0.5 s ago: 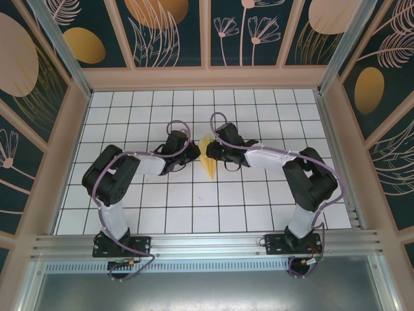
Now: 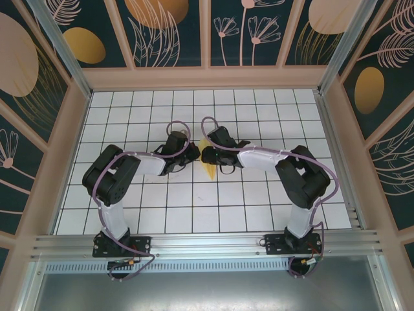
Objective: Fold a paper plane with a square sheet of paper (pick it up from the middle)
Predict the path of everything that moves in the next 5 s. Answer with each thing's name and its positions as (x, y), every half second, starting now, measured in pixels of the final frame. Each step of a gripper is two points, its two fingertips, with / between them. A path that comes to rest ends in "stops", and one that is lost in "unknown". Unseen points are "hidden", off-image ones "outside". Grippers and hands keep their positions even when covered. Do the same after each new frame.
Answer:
yellow paper plane: (208, 155) (208, 156) (208, 156) (208, 157) (208, 157) (208, 157) (208, 156) (211, 154) (212, 152) (209, 149) (207, 142)
robot's left gripper: (198, 152)/(198, 152) (197, 153)/(198, 153) (197, 154)/(197, 154) (197, 155)/(198, 155) (198, 153)/(199, 153) (198, 153)/(199, 153) (198, 153)/(199, 153) (190, 148)/(194, 146) (176, 148)/(183, 144) (173, 148)/(181, 144) (155, 147)/(174, 138)
robot's right gripper: (205, 157)/(214, 158) (205, 163)/(216, 163) (205, 158)/(218, 158) (205, 159)/(214, 158) (205, 163)/(215, 162) (201, 164)/(214, 164) (208, 165)/(214, 165) (212, 157)/(213, 157) (212, 156)/(216, 156) (211, 156)/(213, 156) (211, 133)/(212, 133)

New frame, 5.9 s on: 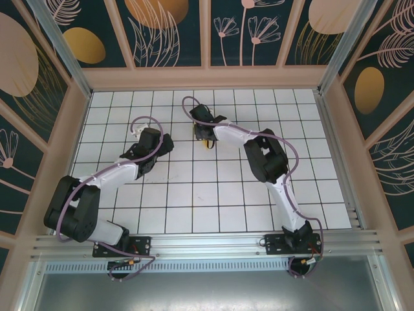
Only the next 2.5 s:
robot's left gripper: (145, 149)/(165, 140) (135, 139)/(156, 130) (106, 147)/(128, 135) (100, 152)/(122, 142) (106, 143)/(129, 137) (106, 143)/(129, 138)
robot's right gripper: (203, 133)/(207, 133) (207, 105)/(225, 106) (278, 123)/(300, 133) (296, 139)/(318, 150) (286, 136)/(308, 142) (281, 139)/(302, 143)

